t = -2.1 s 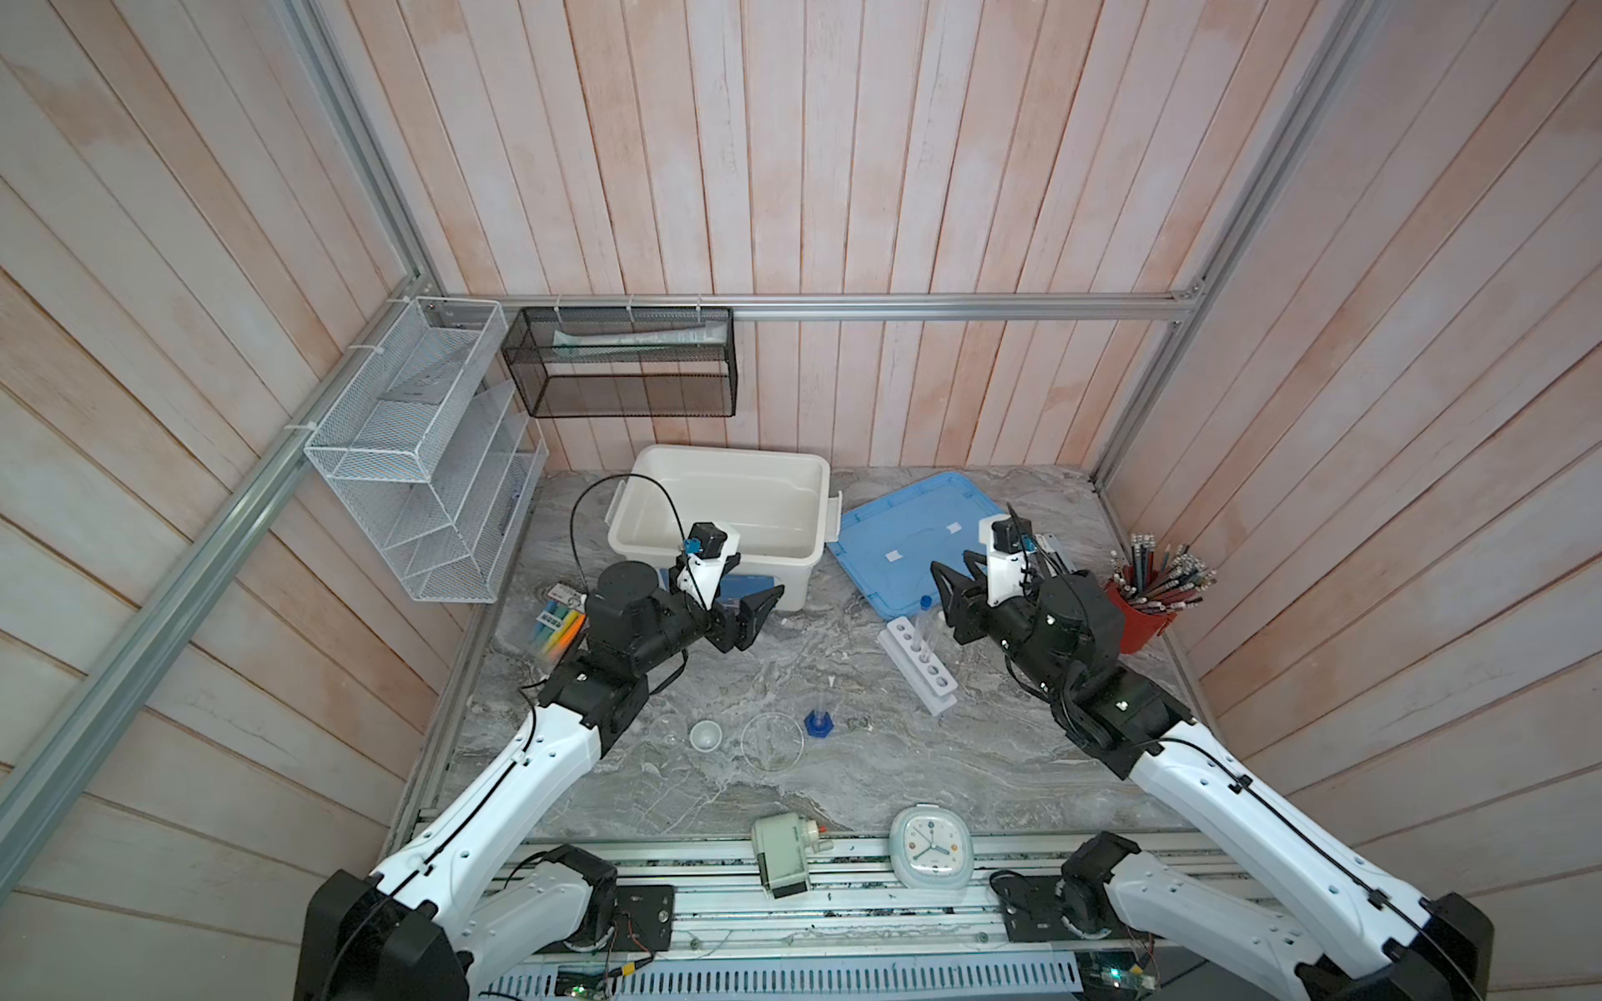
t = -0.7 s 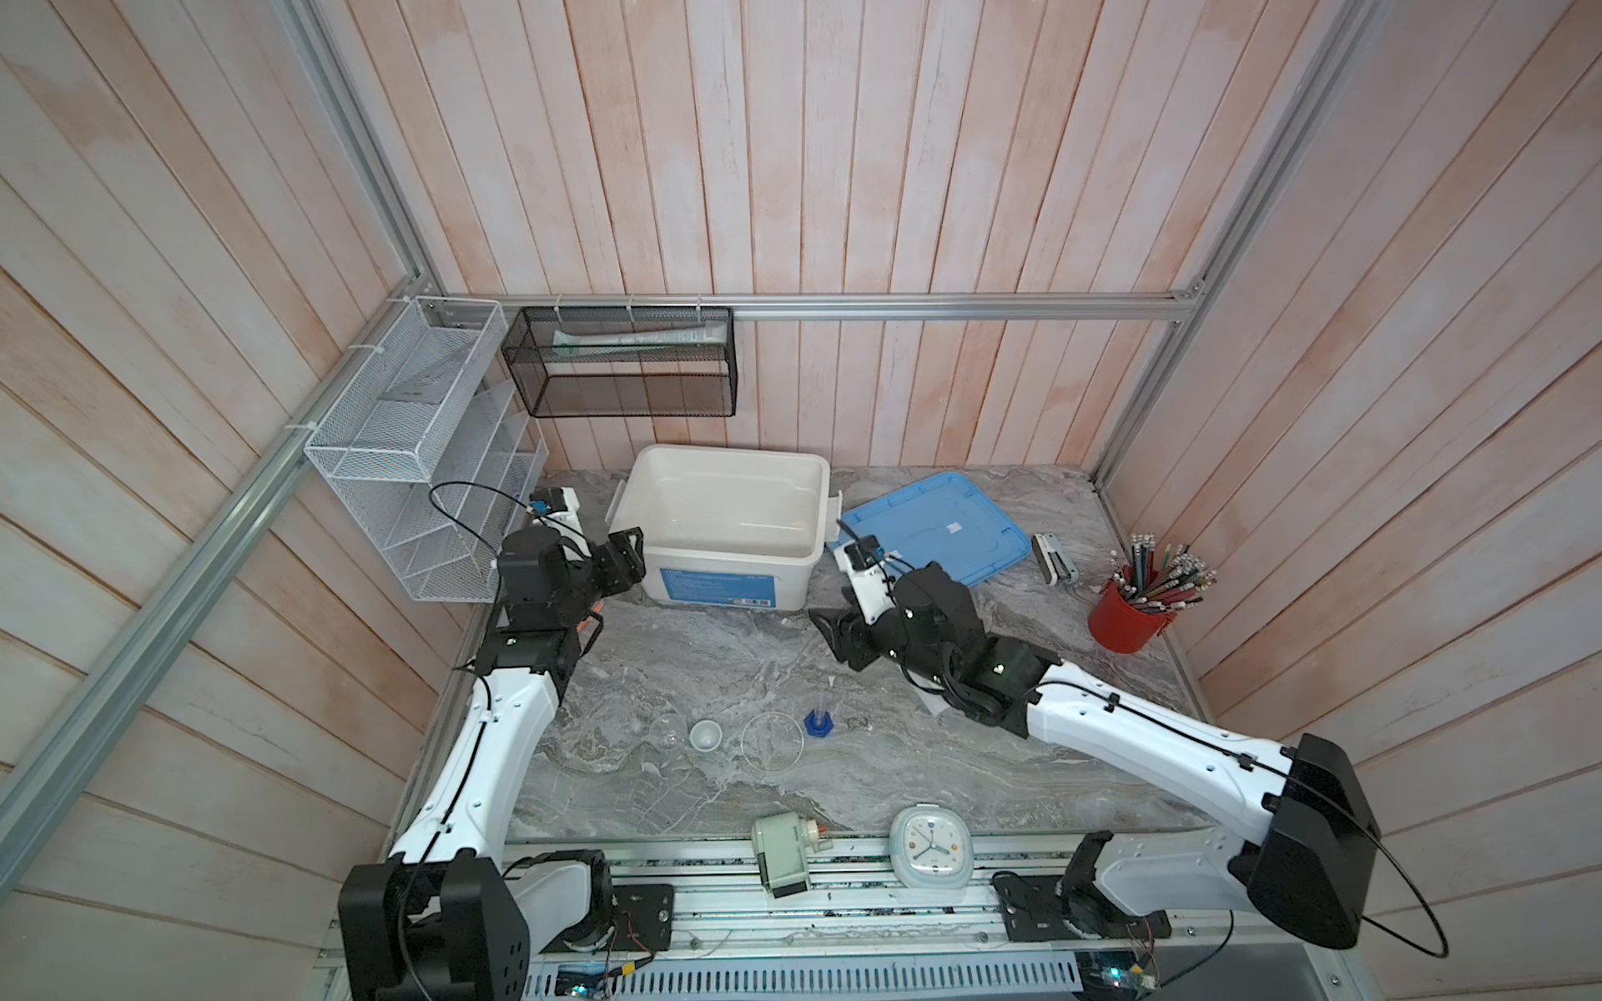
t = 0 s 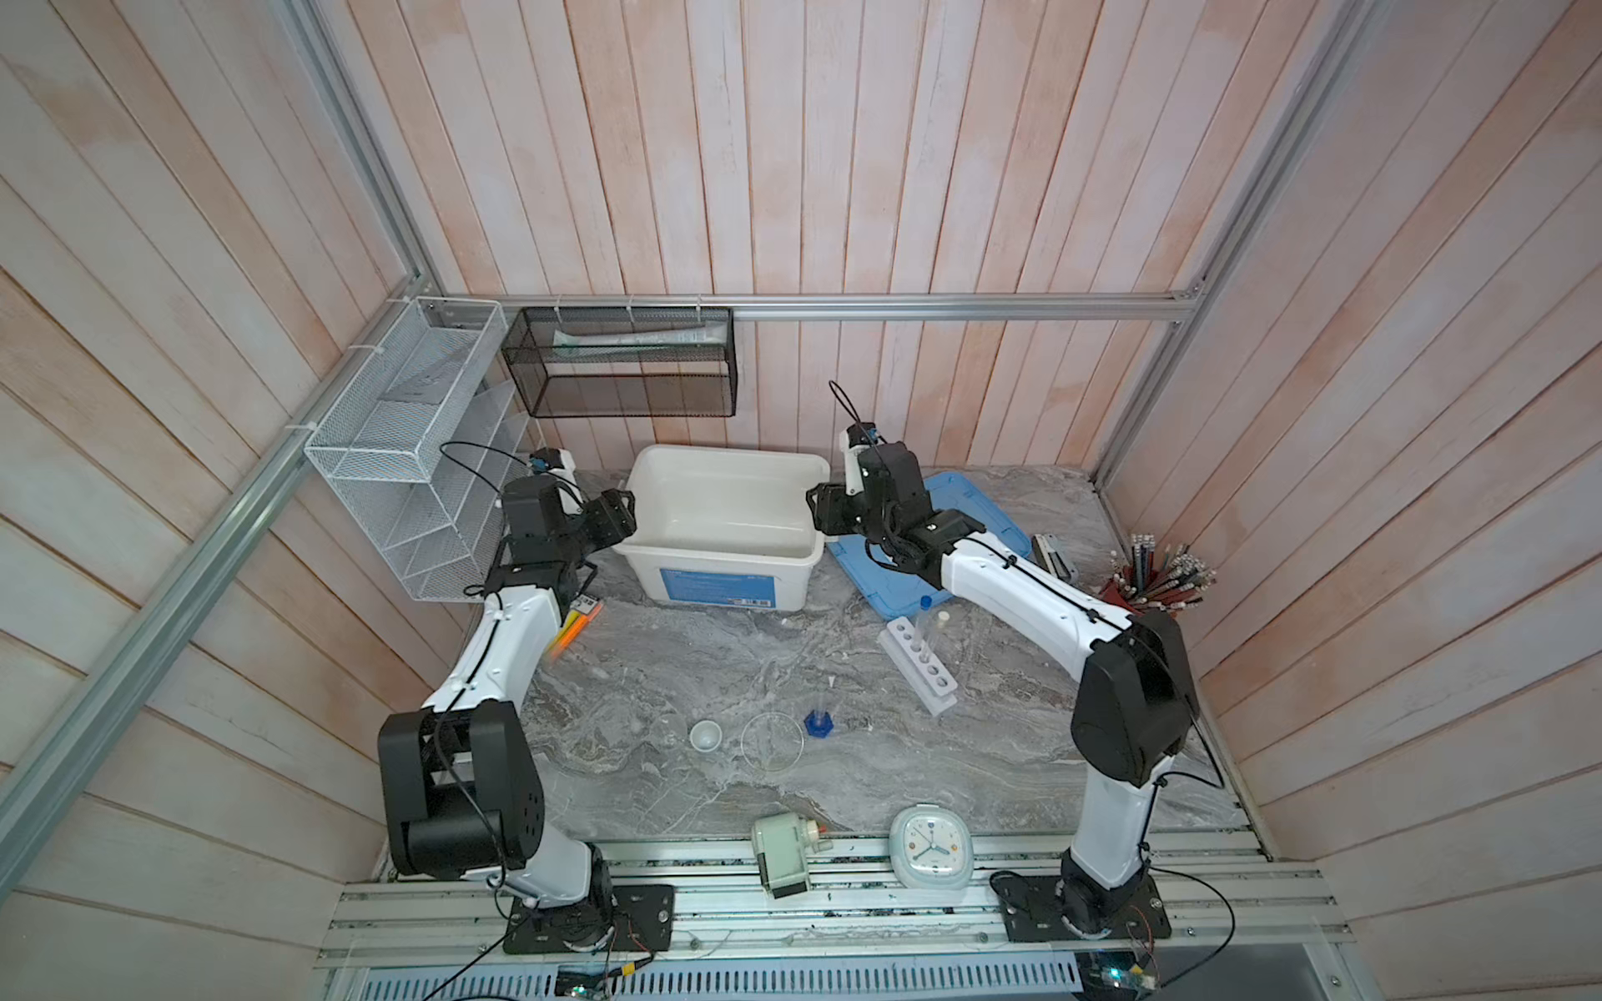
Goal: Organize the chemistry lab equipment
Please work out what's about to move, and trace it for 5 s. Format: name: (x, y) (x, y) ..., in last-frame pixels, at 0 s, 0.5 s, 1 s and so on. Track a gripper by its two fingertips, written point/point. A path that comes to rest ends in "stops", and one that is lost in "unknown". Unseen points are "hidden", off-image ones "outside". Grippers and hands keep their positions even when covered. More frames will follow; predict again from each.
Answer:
white plastic bin: (723, 526) (723, 526) (723, 526) (723, 526) (723, 526) (724, 535) (726, 550) (729, 557) stops
robot's left gripper: (593, 511)/(631, 496) (610, 510)/(645, 497) (614, 510)/(648, 499) (616, 511)/(650, 500) (618, 512)/(650, 501) (620, 525)/(652, 516) (605, 528)/(641, 518) (602, 530)/(638, 520) stops
robot's right gripper: (808, 494)/(839, 493) (811, 494)/(840, 495) (805, 498)/(832, 500) (804, 505)/(831, 508) (804, 504)/(825, 506) (808, 506)/(824, 506) (813, 515)/(825, 515) (823, 538)/(837, 538) (832, 549)/(849, 548) stops

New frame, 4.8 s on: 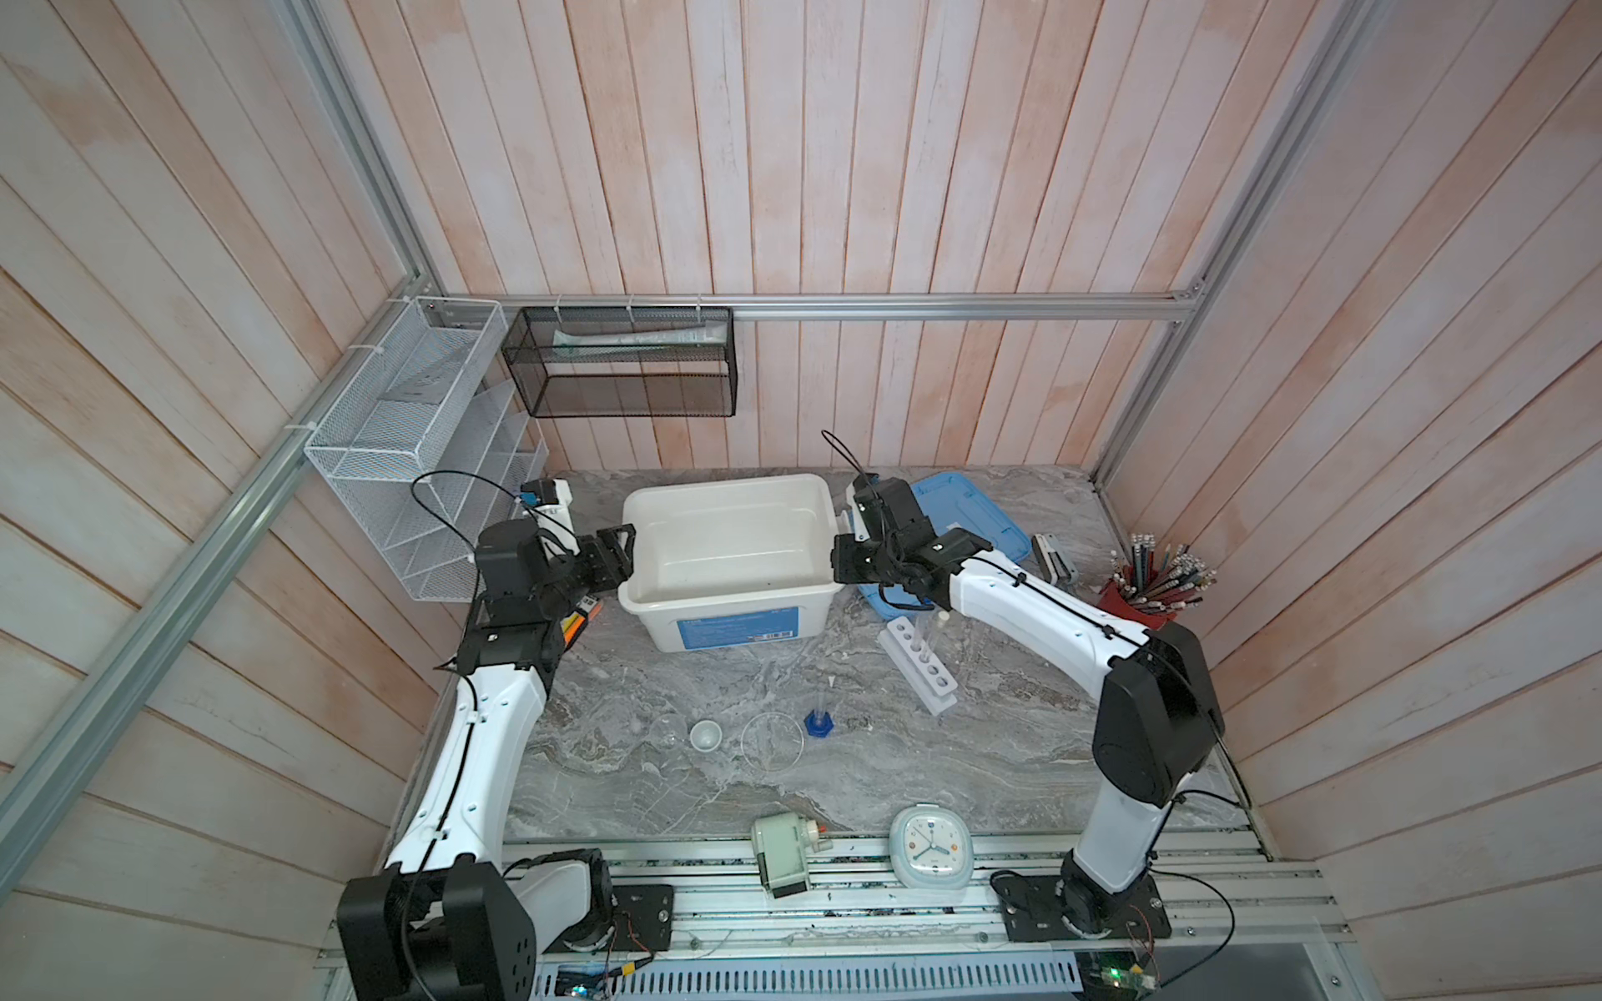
graduated cylinder with blue base: (818, 706) (818, 706) (818, 706) (818, 706) (818, 706) (818, 706) (817, 704) (812, 699) (813, 634) (803, 536) (791, 528)
robot's left gripper: (593, 539)/(632, 530) (595, 545)/(633, 535) (594, 546)/(632, 536) (610, 544)/(653, 548) (642, 554)/(682, 567) stops
robot's right gripper: (831, 557)/(843, 557) (834, 568)/(844, 568) (836, 558)/(864, 558) (861, 655)/(894, 634) (826, 698)/(855, 676) (808, 694)/(833, 674) (808, 689)/(822, 679) (808, 681)/(814, 675) (803, 620)/(810, 613) (805, 503)/(813, 497) (768, 503)/(775, 498)

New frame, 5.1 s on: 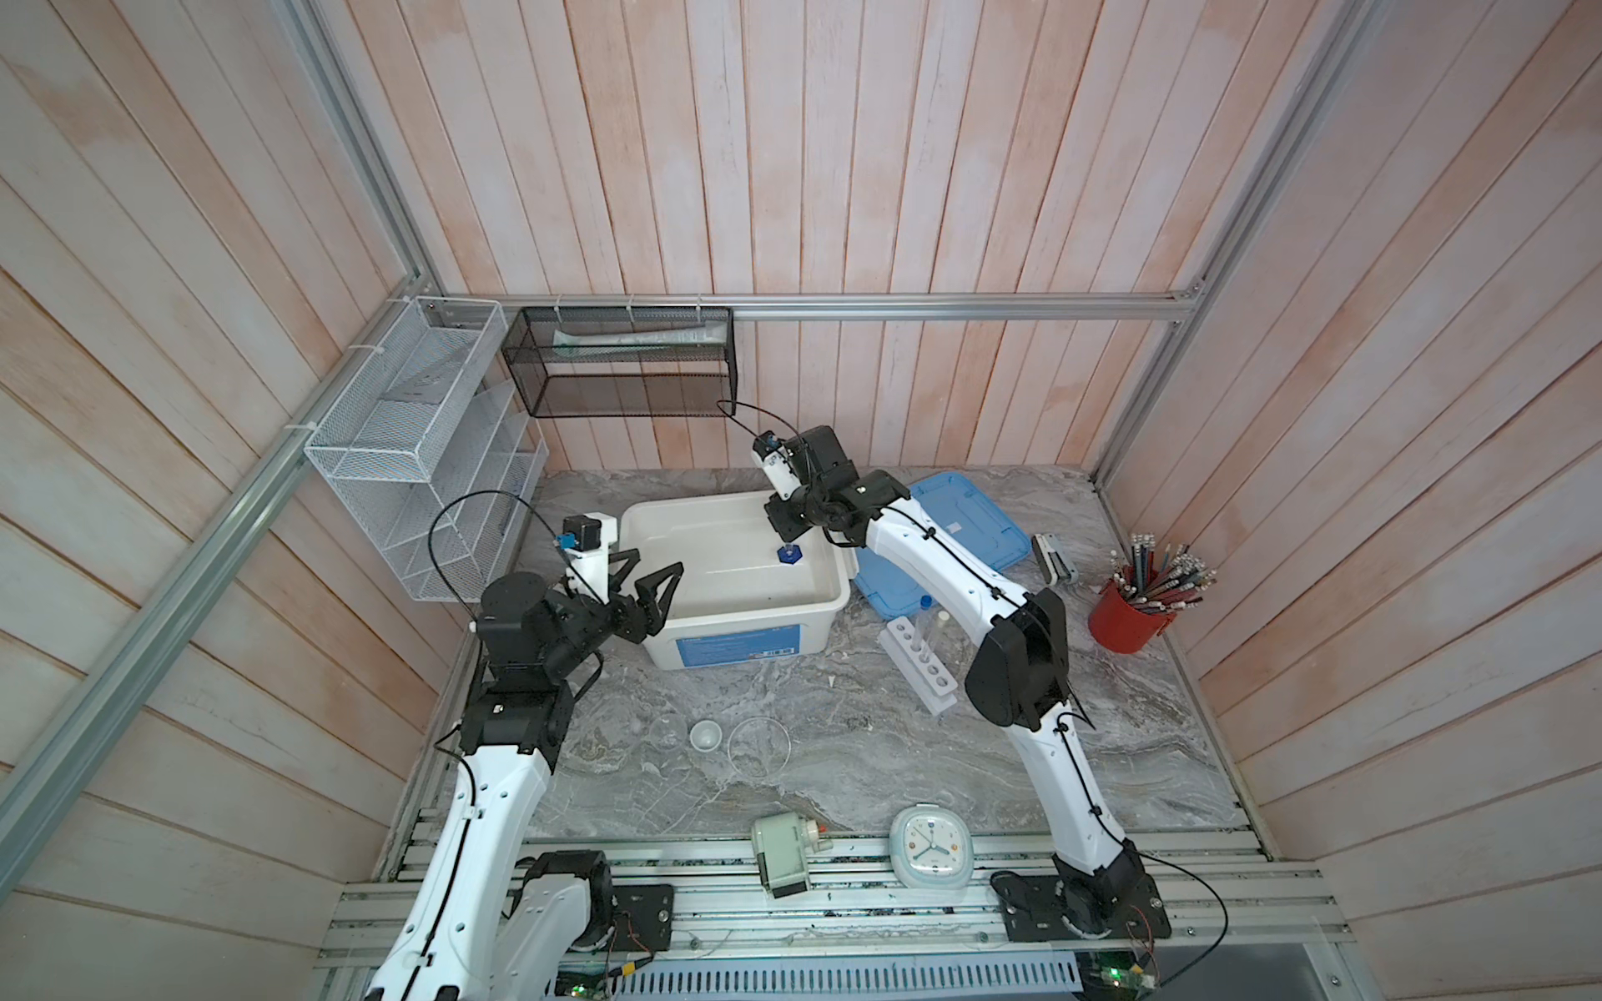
graduated cylinder with blue base: (789, 531) (791, 536) (793, 541) (773, 538) (771, 558) (779, 552) stops
robot's right gripper: (770, 510)/(777, 505) (785, 529)/(792, 525) (783, 519)/(791, 515) (760, 516)/(767, 512) (762, 533)/(770, 531) (776, 527)/(784, 527) (781, 526)/(789, 526) (780, 528)/(789, 528) (776, 535)/(795, 534) (758, 519)/(803, 513) (776, 470)/(826, 462)

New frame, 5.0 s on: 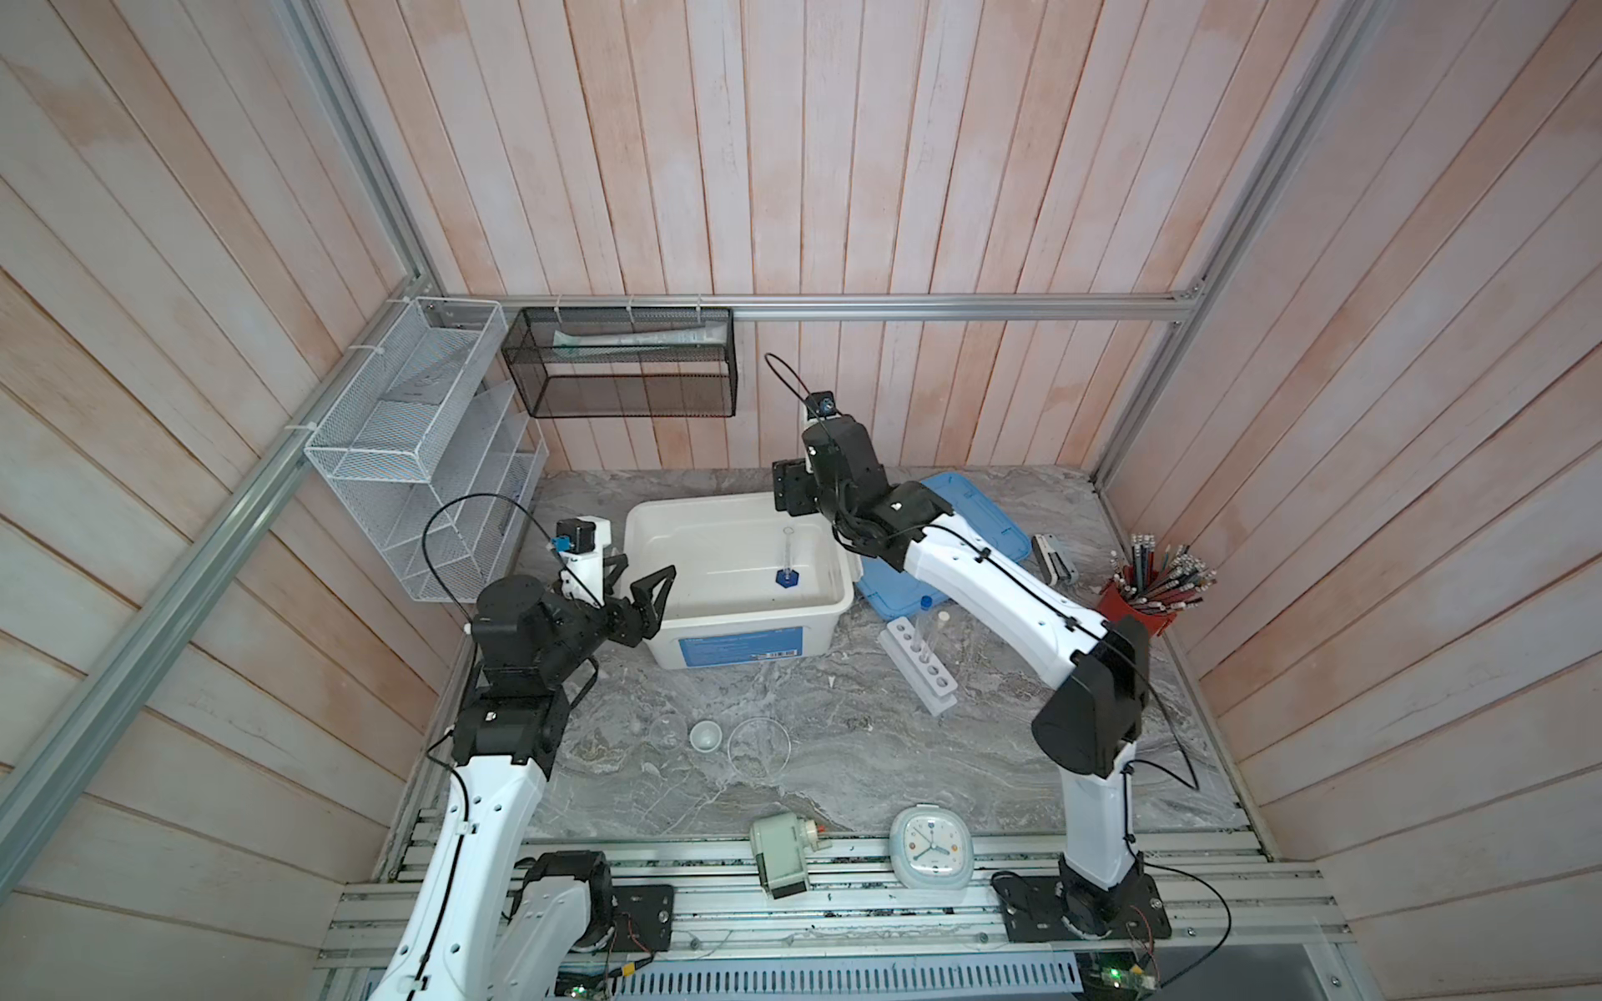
clear glass flask: (768, 738) (768, 738) (768, 738) (768, 738) (768, 738) (768, 738) (768, 738) (770, 738) (779, 723) (786, 677) (750, 596)
robot's left gripper: (628, 558)/(673, 570) (659, 609)/(703, 635) (712, 658)/(741, 687) (732, 695)/(749, 721) (742, 701)/(754, 721) (746, 709)/(755, 725) (748, 718)/(753, 729) (748, 722)/(752, 728) (760, 709)/(762, 712) (780, 641)/(781, 644) (697, 530)/(701, 532)
robot's right gripper: (776, 470)/(826, 462) (852, 503)/(899, 490) (904, 529)/(947, 520) (929, 531)/(969, 524) (936, 536)/(974, 530) (938, 539)/(975, 534) stops

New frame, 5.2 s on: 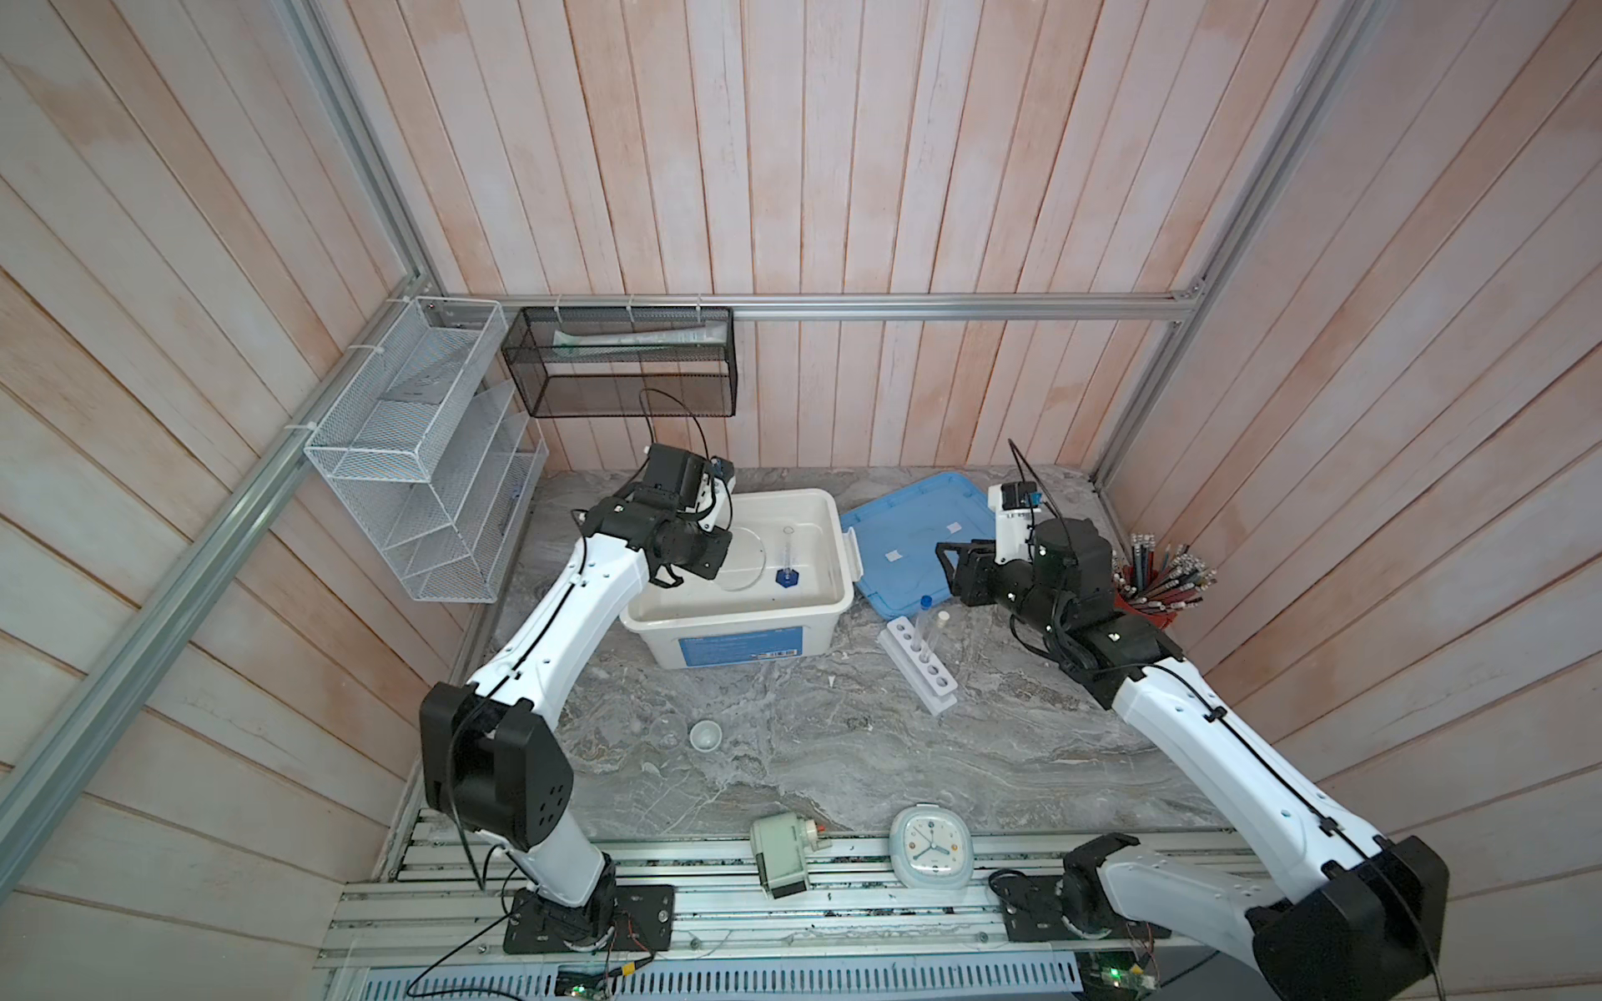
clear glass flask: (733, 558) (743, 569) (761, 584) (776, 589) (785, 594) (789, 596) (789, 596) (789, 596) hidden hidden hidden
robot's left gripper: (707, 546)/(710, 547) (711, 561)/(714, 562) (733, 582)/(735, 583) (754, 585)/(757, 587) (768, 588)/(771, 589) (769, 590)/(777, 594) (767, 586)/(786, 595) (773, 557)/(795, 568) (676, 488)/(721, 500) (584, 589)/(639, 578) (532, 627)/(584, 599)
robot's right gripper: (940, 546)/(971, 544) (934, 547)/(965, 546) (932, 550)/(962, 549) (936, 544)/(966, 544) (937, 543)/(966, 543) (939, 543)/(968, 543) (939, 543)/(968, 543) (938, 543)/(968, 543) (890, 542)/(926, 531) (762, 658)/(799, 628) (709, 719)/(736, 691)

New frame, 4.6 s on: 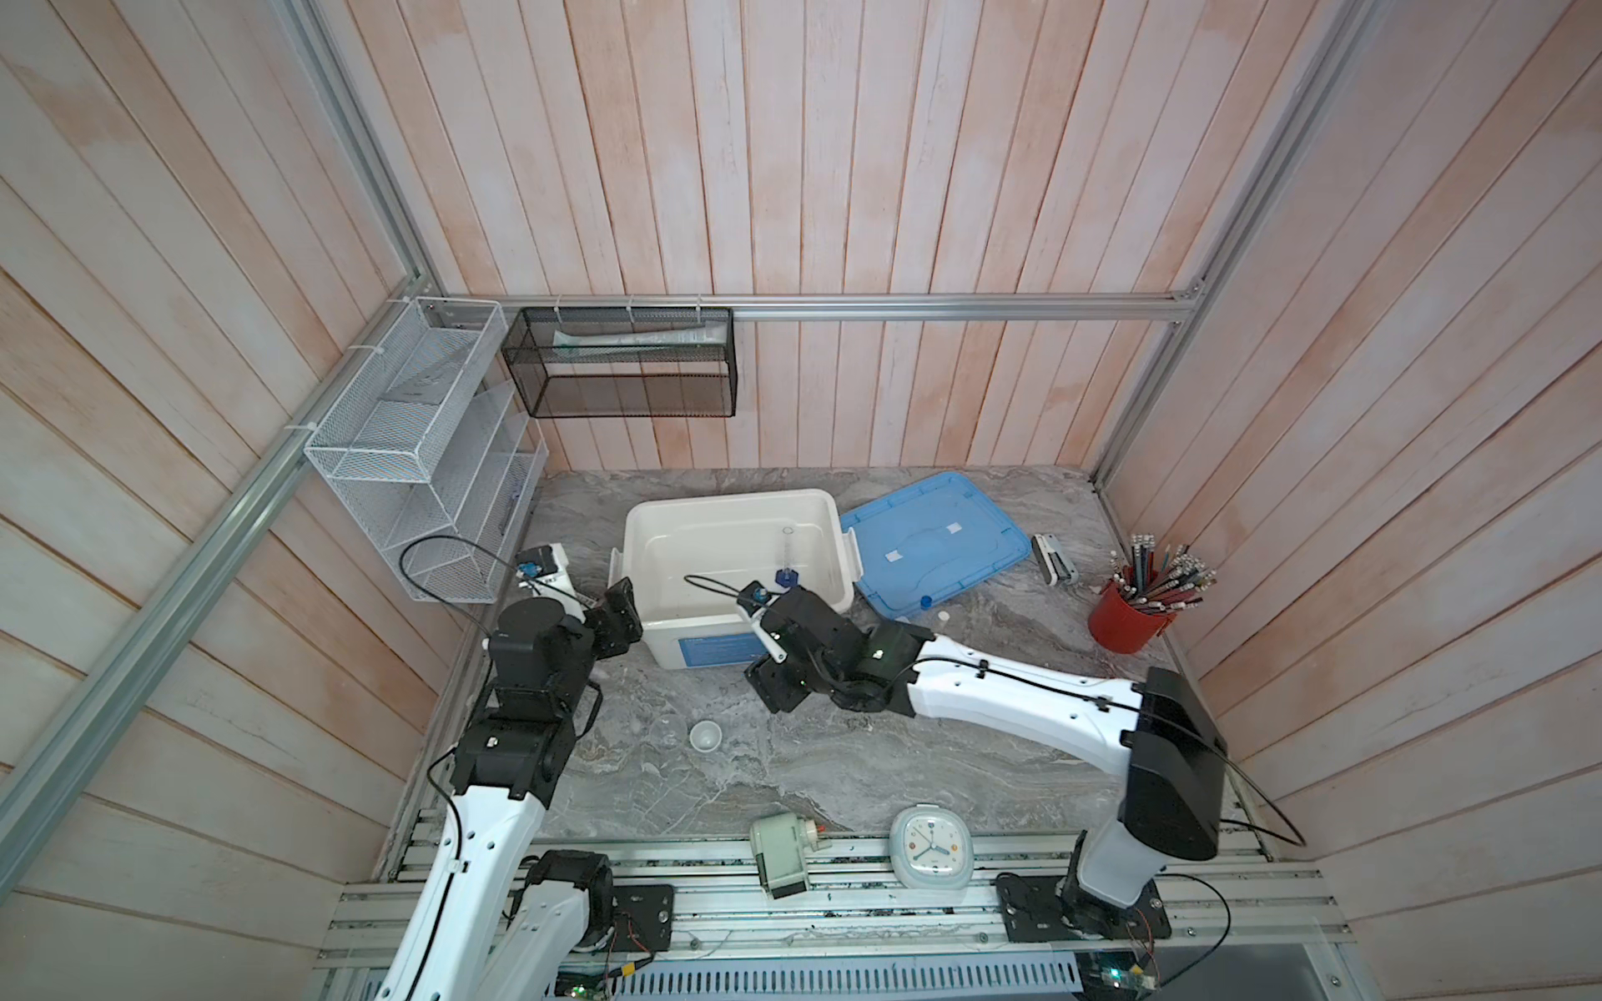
small round dish: (706, 736) (706, 736) (706, 736) (706, 736) (706, 736) (718, 719) (733, 638) (744, 550) (750, 572) (750, 585) (748, 588)
robot's left gripper: (571, 597)/(627, 582) (533, 627)/(585, 599) (540, 627)/(591, 600) (540, 627)/(591, 600) (543, 627)/(594, 600) (546, 625)/(596, 600) (553, 623)/(603, 601) (562, 612)/(614, 598) stops
robot's right gripper: (750, 674)/(785, 643) (710, 723)/(736, 696) (708, 729)/(729, 707) (710, 735)/(726, 718) (713, 731)/(717, 727) (717, 719)/(719, 716) (740, 649)/(742, 647) (746, 537)/(748, 536) (756, 565)/(758, 564) (755, 582)/(756, 580) (753, 580)/(754, 579)

